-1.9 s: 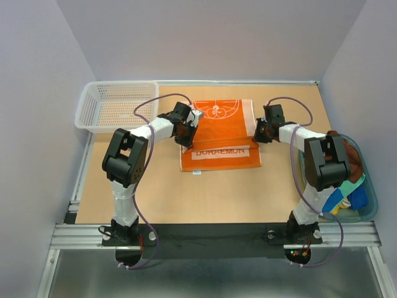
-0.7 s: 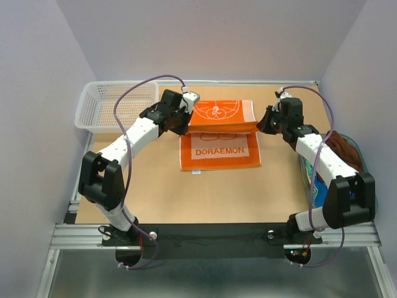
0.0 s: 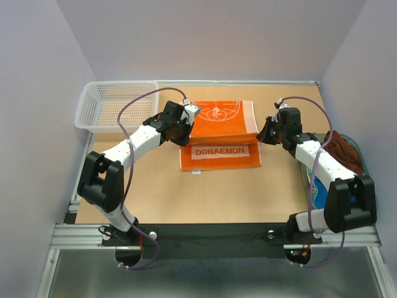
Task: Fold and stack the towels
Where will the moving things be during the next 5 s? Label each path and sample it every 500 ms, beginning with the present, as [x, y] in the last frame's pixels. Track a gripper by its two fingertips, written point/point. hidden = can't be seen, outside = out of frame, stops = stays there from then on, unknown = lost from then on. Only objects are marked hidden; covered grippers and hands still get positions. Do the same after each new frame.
orange Doraemon towel: [221, 134] [221, 135] [221, 137] [221, 137] [221, 139] [220, 141] [220, 141] [220, 141] [220, 141] [223, 143] [223, 144]
robot's left gripper: [187, 143]/[187, 143] [188, 144]/[188, 144] [188, 142]/[188, 142] [188, 141]/[188, 141] [188, 147]/[188, 147] [176, 161]/[185, 165] [170, 148]/[186, 151] [158, 146]/[175, 146] [155, 147]/[171, 147] stops
robot's right gripper: [259, 137]/[259, 137] [260, 138]/[260, 138] [262, 134]/[262, 134] [262, 135]/[262, 135] [263, 137]/[263, 137] [264, 152]/[269, 153] [258, 148]/[265, 150] [237, 136]/[245, 136] [231, 147]/[239, 145] [236, 155]/[244, 153] [242, 161]/[249, 160]

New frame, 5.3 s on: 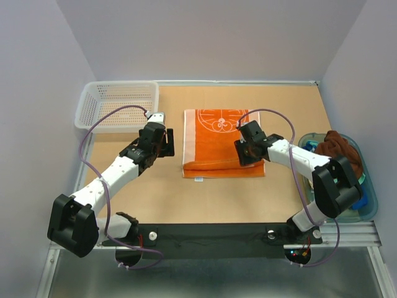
robot's left gripper: [155, 147]/[171, 148] [144, 142]/[161, 140] [142, 141]/[158, 139] [142, 142]/[159, 140] [144, 143]/[161, 141] [164, 151]/[179, 150] [188, 164]/[197, 164] [188, 170]/[196, 169] [187, 171]/[195, 171] [187, 170]/[195, 170] [179, 170]/[190, 167]
robot's right gripper: [240, 163]/[247, 161] [202, 159]/[209, 150] [197, 167]/[200, 161] [197, 168]/[198, 167] [202, 182]/[203, 180] [214, 156]/[221, 152] [239, 149]/[248, 147] [248, 156]/[257, 154] [258, 162]/[267, 163] [261, 171]/[269, 174] [263, 172]/[271, 177]

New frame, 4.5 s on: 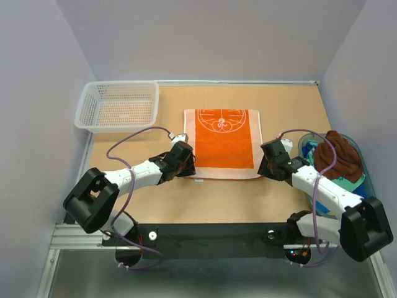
robot's left gripper: [187, 170]/[195, 170] [179, 170]/[190, 168] [178, 173]/[188, 171] [181, 174]/[187, 173] [182, 174]/[187, 173] [184, 173]/[189, 172] [184, 174]/[188, 173] [186, 172]/[186, 172] [187, 171]/[191, 170] [186, 173]/[192, 172] [188, 173]/[188, 173]

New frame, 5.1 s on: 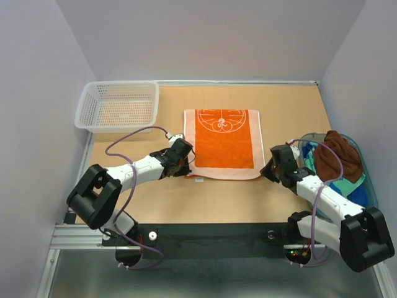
orange Doraemon towel: [223, 145] [223, 143] [223, 139] [223, 133] [223, 127] [223, 124] [223, 131] [223, 137] [223, 139] [222, 142] [222, 144]
robot's left gripper: [187, 171]/[187, 171] [185, 159]/[185, 159] [178, 118]/[178, 118] [178, 66]/[178, 66] [179, 64]/[179, 64] [183, 73]/[183, 73] [181, 92]/[181, 92] [180, 115]/[180, 115] [181, 131]/[181, 131] [182, 157]/[182, 157] [183, 164]/[183, 164]
robot's right gripper: [261, 171]/[262, 171] [261, 157]/[261, 157] [262, 119]/[262, 119] [264, 63]/[265, 63] [264, 62]/[264, 62] [270, 64]/[270, 64] [269, 89]/[269, 89] [269, 103]/[269, 103] [269, 120]/[269, 120] [265, 152]/[265, 152] [263, 163]/[264, 163]

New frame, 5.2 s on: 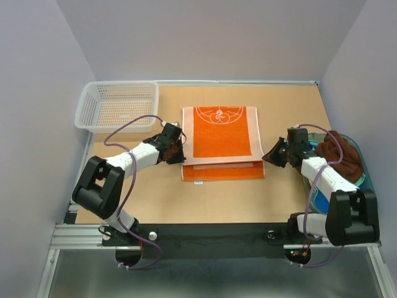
orange Doraemon towel: [222, 144] [223, 145] [223, 149] [224, 150] [224, 151] [224, 153] [224, 154] [222, 144] [223, 144] [222, 148] [221, 151]
robot's left gripper: [182, 160]/[182, 160] [182, 158]/[182, 158] [184, 174]/[184, 174] [184, 169]/[184, 169] [182, 165]/[182, 165] [183, 181]/[183, 181] [183, 181]/[183, 181] [183, 172]/[183, 172] [183, 162]/[183, 162] [184, 178]/[184, 178] [175, 182]/[182, 181]
robot's right gripper: [264, 158]/[264, 158] [268, 156]/[268, 156] [266, 175]/[266, 176] [266, 173]/[267, 173] [270, 165]/[270, 165] [267, 182]/[267, 182] [265, 186]/[265, 186] [265, 173]/[265, 173] [269, 164]/[269, 165] [267, 177]/[268, 177] [268, 169]/[274, 175]

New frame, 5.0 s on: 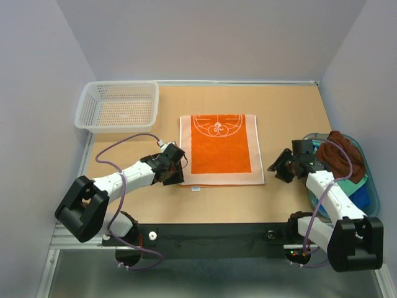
orange Doraemon towel: [221, 151] [220, 152] [218, 156] [214, 162] [214, 162] [214, 162] [214, 162] [214, 162] [214, 164] [215, 174] [215, 174]
robot's left gripper: [175, 182]/[182, 181] [184, 173]/[189, 172] [180, 190]/[181, 190] [189, 147]/[198, 144] [200, 120]/[208, 117] [191, 129]/[197, 126] [185, 128]/[191, 124] [189, 134]/[198, 132] [188, 182]/[198, 182] [185, 198]/[195, 198] [169, 146]/[180, 146]
robot's right gripper: [268, 169]/[274, 175] [258, 172]/[261, 174] [259, 184]/[262, 186] [247, 137]/[257, 145] [215, 107]/[225, 114] [221, 116]/[229, 123] [244, 112]/[254, 119] [235, 127]/[243, 128] [239, 179]/[246, 178] [244, 199]/[253, 199] [248, 139]/[257, 139]

